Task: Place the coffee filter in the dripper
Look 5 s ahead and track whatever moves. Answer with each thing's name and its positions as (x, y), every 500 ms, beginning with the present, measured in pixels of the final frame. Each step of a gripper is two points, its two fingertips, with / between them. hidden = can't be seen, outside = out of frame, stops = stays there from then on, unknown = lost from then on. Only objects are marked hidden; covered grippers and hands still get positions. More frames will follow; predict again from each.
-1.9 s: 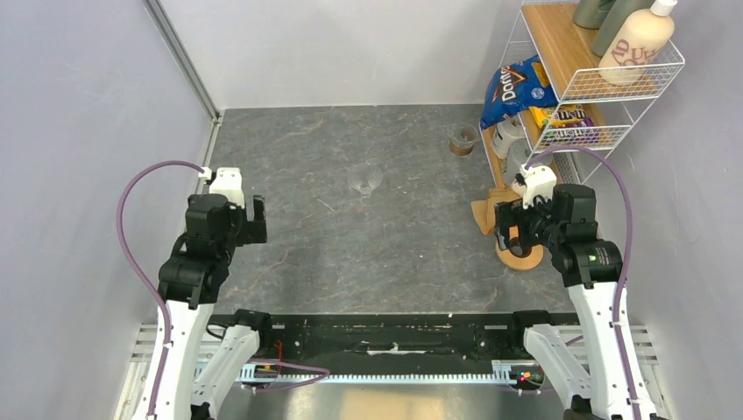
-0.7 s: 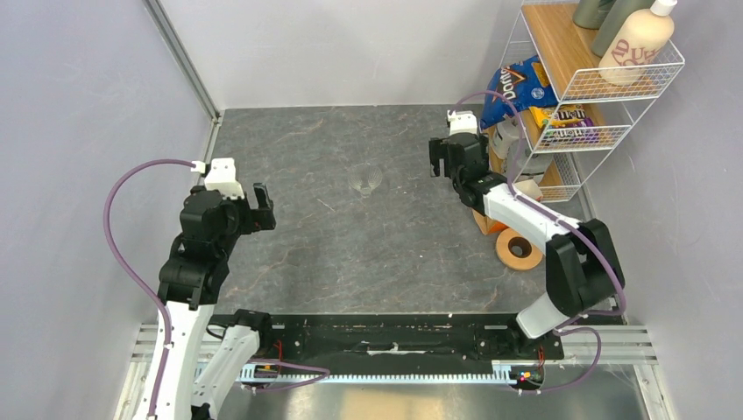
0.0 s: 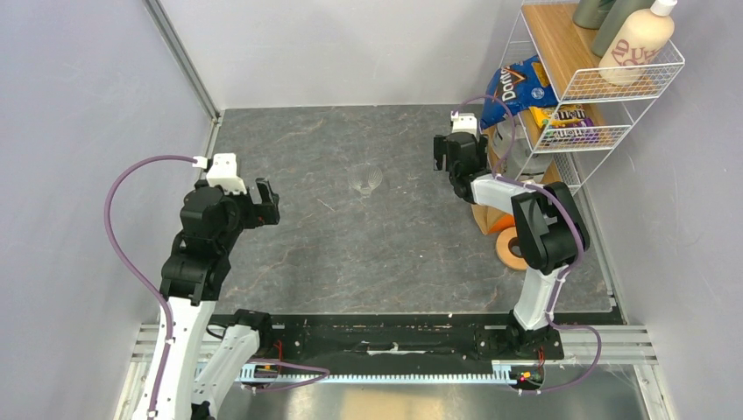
glass carafe with brown band: hidden hidden hidden (447, 158) (426, 186) (397, 215) (386, 224) stops
robot's left gripper: (240, 196)/(276, 194) (242, 196)/(278, 195) (242, 196)/(278, 195) (244, 200)/(280, 199) (252, 206)/(286, 206) (255, 207)/(289, 207) (256, 207)/(289, 207) (255, 207)/(289, 207) (256, 209)/(289, 209) (263, 213)/(296, 217) (281, 208)/(311, 215)
robot's right gripper: (446, 155)/(476, 155) (448, 144)/(477, 144) (447, 144)/(471, 143) (437, 157)/(459, 153) (419, 200)/(434, 187) (392, 230)/(405, 210) (376, 238)/(391, 219) (373, 240)/(394, 218) (385, 254)/(403, 230) (417, 247)/(436, 219) (473, 256)/(494, 229)

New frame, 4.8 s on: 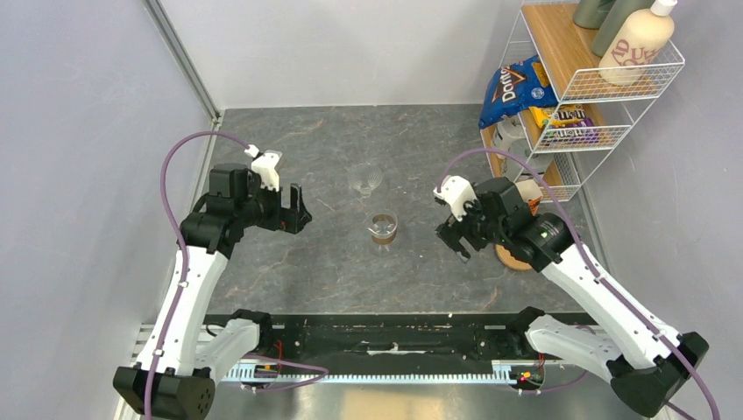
wooden ring holder: (519, 248) (519, 248) (519, 248) (519, 248) (519, 247) (513, 239) (487, 223) (451, 218) (420, 218) (400, 220) (390, 227)
robot's left gripper: (280, 209)/(309, 216) (280, 205)/(309, 213) (279, 204)/(309, 212) (279, 202)/(309, 211) (279, 200)/(309, 209) (278, 199)/(308, 207) (279, 201)/(309, 209) (306, 204)/(328, 212) (335, 199)/(349, 203) (355, 206)/(365, 210) (364, 215)/(369, 215)
robot's right gripper: (449, 245)/(470, 217) (503, 276)/(519, 251) (501, 268)/(514, 244) (502, 269)/(512, 245) (507, 255)/(508, 249) (513, 251)/(513, 251) (501, 232)/(501, 232) (459, 223)/(459, 223) (431, 224)/(431, 224) (410, 236)/(410, 236) (404, 242)/(404, 242)

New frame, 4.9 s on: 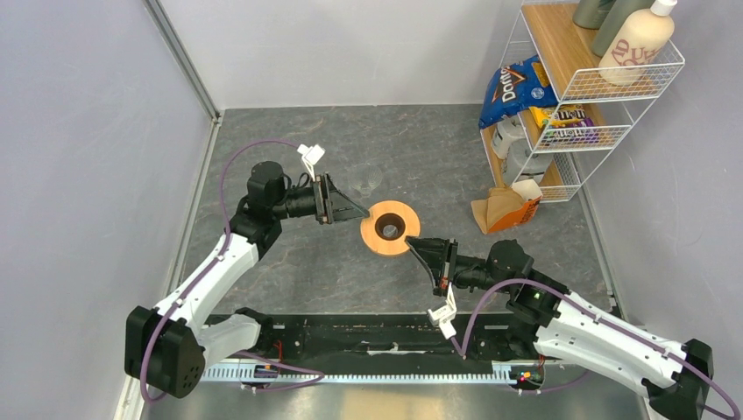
wooden ring holder: (390, 227) (388, 228) (383, 218) (380, 209) (383, 211) (384, 213) stops
robot's left gripper: (363, 213)/(369, 213) (368, 220)/(368, 220) (358, 206)/(358, 206) (362, 203)/(362, 203) (365, 206)/(365, 206) (366, 206)/(366, 206) (366, 209)/(366, 209) (363, 211)/(364, 208) (356, 221)/(362, 211) (317, 198)/(335, 197) (323, 186)/(341, 186)
robot's right gripper: (404, 242)/(404, 242) (401, 241)/(401, 241) (419, 243)/(424, 210) (425, 249)/(446, 226) (417, 239)/(435, 224) (409, 231)/(426, 222) (406, 228)/(422, 221) (405, 229)/(421, 222) (405, 229)/(421, 222) (416, 222)/(435, 212) (422, 217)/(445, 208)

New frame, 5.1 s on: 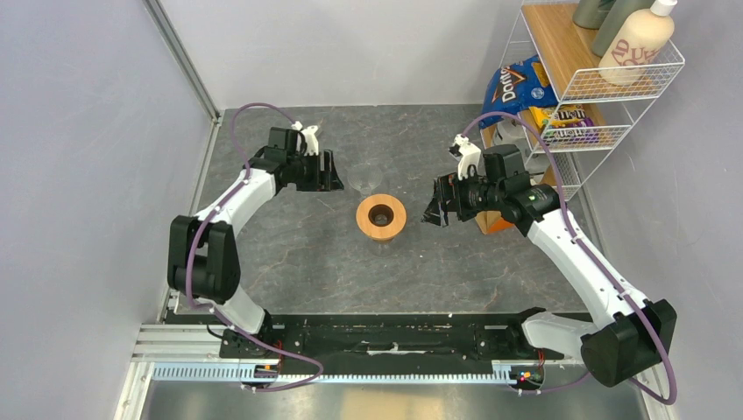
clear glass dripper: (366, 180) (366, 180) (366, 180) (366, 180) (366, 179) (366, 179) (364, 179) (357, 172) (359, 168) (371, 185) (380, 204)
robot's left gripper: (324, 187)/(342, 187) (341, 194)/(358, 199) (343, 197)/(360, 202) (340, 193)/(358, 199) (344, 200)/(362, 206) (330, 184)/(350, 188) (343, 176)/(357, 174) (354, 178)/(354, 178) (334, 138)/(334, 138) (361, 192)/(361, 192) (368, 200)/(368, 200)

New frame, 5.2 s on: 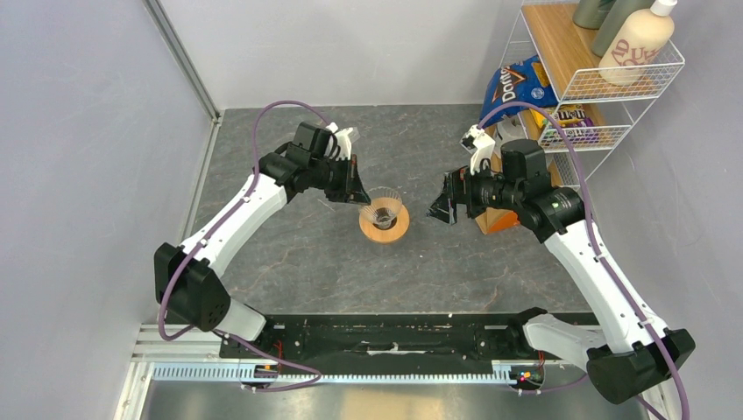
robot's right gripper: (427, 211)/(450, 199) (426, 213)/(448, 201) (423, 213)/(443, 204) (412, 208)/(425, 207) (402, 204)/(412, 203) (403, 205)/(410, 203) (406, 204)/(407, 204) stops

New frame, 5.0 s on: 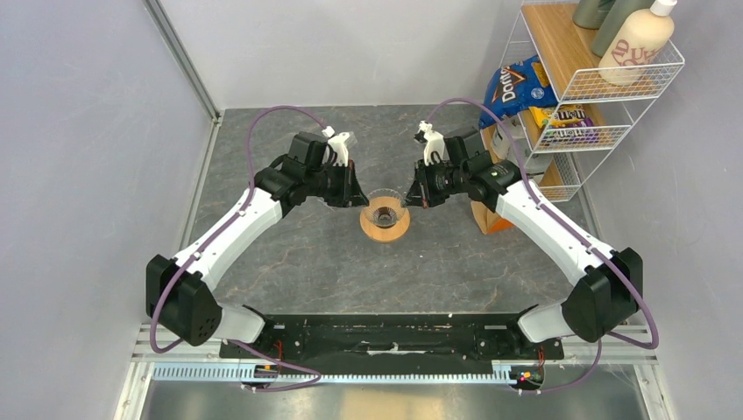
robot's left gripper: (368, 204)/(368, 204) (368, 204)/(368, 204) (371, 204)/(371, 204) (371, 203)/(372, 203) (366, 211)/(375, 213) (353, 186)/(376, 193) (322, 189)/(345, 202) (331, 198)/(350, 211) stops
robot's right gripper: (404, 205)/(404, 205) (404, 204)/(404, 204) (406, 205)/(406, 205) (406, 205)/(406, 205) (402, 212)/(409, 209) (404, 211)/(425, 197) (454, 229)/(472, 207) (466, 226)/(472, 200) (471, 215)/(474, 192) (479, 203)/(479, 201) (479, 194)/(479, 194)

